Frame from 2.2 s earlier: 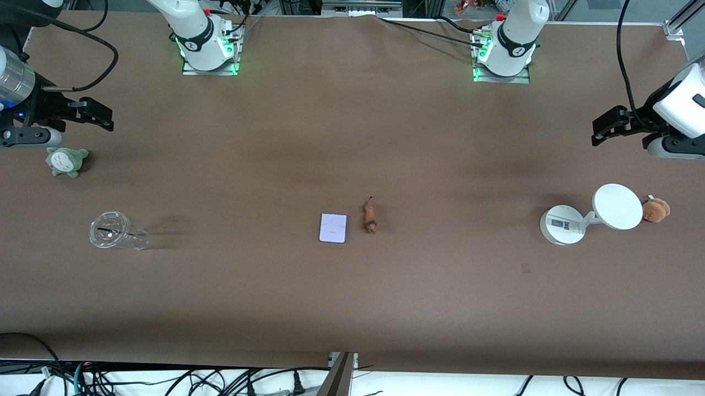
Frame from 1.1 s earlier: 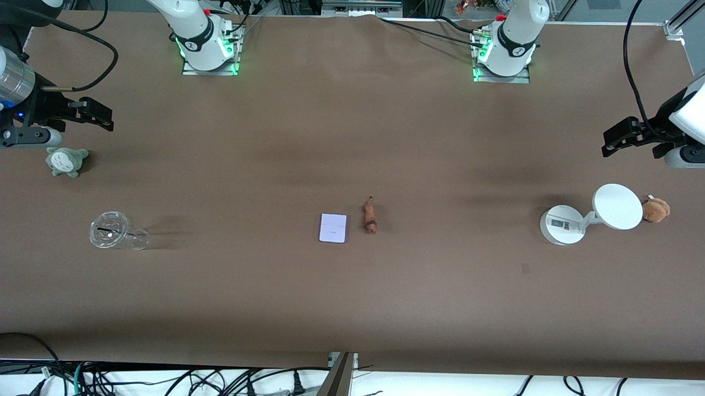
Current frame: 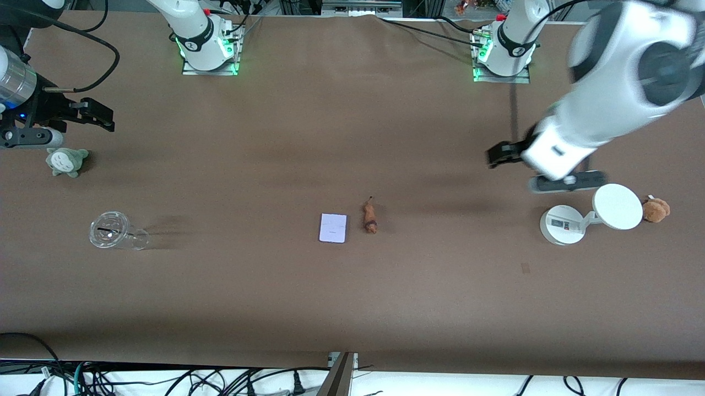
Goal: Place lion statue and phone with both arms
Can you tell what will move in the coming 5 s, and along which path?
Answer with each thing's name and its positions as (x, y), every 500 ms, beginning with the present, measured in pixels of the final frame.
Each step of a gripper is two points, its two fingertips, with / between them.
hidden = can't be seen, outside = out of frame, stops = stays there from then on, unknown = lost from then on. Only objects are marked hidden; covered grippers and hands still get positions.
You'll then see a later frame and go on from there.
brown lion statue: (370, 217) (370, 217) (370, 217) hidden hidden hidden hidden hidden (492, 220) (505, 225) (507, 228)
robot's left gripper: (493, 164)/(532, 161) (397, 206)/(429, 196) (361, 216)/(390, 206) (353, 214)/(382, 207) (355, 218)/(381, 212) (361, 220)/(379, 217) (366, 224)/(378, 223) (400, 235)/(412, 233) (465, 222)/(478, 222) (503, 227)/(514, 228) (498, 232)/(509, 234)
robot's right gripper: (67, 128)/(111, 128) (67, 129)/(111, 128) (67, 129)/(111, 128) (68, 129)/(111, 128) (68, 129)/(111, 128) (68, 129)/(111, 128) (85, 140)/(126, 137) (137, 161)/(176, 158) (198, 186)/(234, 187) (250, 203)/(282, 204) (282, 217)/(312, 218)

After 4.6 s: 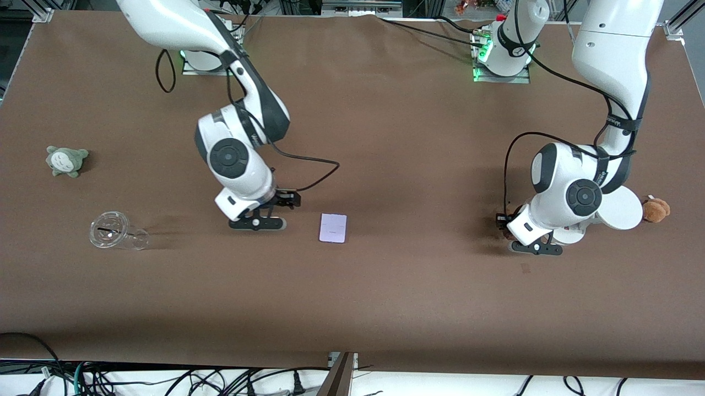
lavender folded phone: (333, 228) (333, 228) (333, 228) (333, 228) (332, 228) (321, 230) (297, 233) (248, 238) (210, 243) (198, 245) (190, 246)
robot's left gripper: (500, 226)/(512, 228) (498, 234)/(509, 235) (497, 237)/(508, 238) (491, 238)/(519, 241) (505, 223)/(538, 227) (538, 186)/(578, 191) (580, 141)/(625, 144) (579, 132)/(623, 135) (580, 123)/(625, 125) (578, 121)/(622, 124) (590, 126)/(637, 127)
robot's right gripper: (259, 206)/(291, 206) (288, 220)/(318, 220) (305, 228)/(333, 228) (316, 228)/(343, 228) (320, 227)/(348, 228) (320, 229)/(345, 229) (280, 233)/(306, 233) (231, 236)/(258, 233) (193, 242)/(219, 238) (181, 245)/(207, 240) (174, 247)/(199, 243)

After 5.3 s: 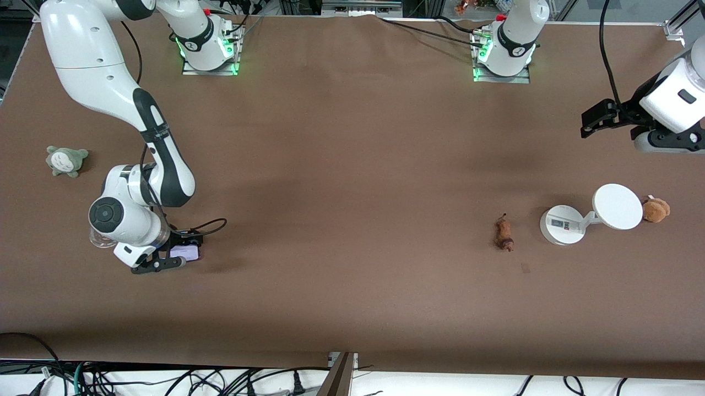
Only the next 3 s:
robot's right gripper: (172, 248)/(196, 244) (165, 248)/(193, 243) (156, 246)/(186, 241) (113, 196)/(150, 192) (79, 129)/(121, 128) (77, 124)/(118, 123) (73, 127)/(115, 127)

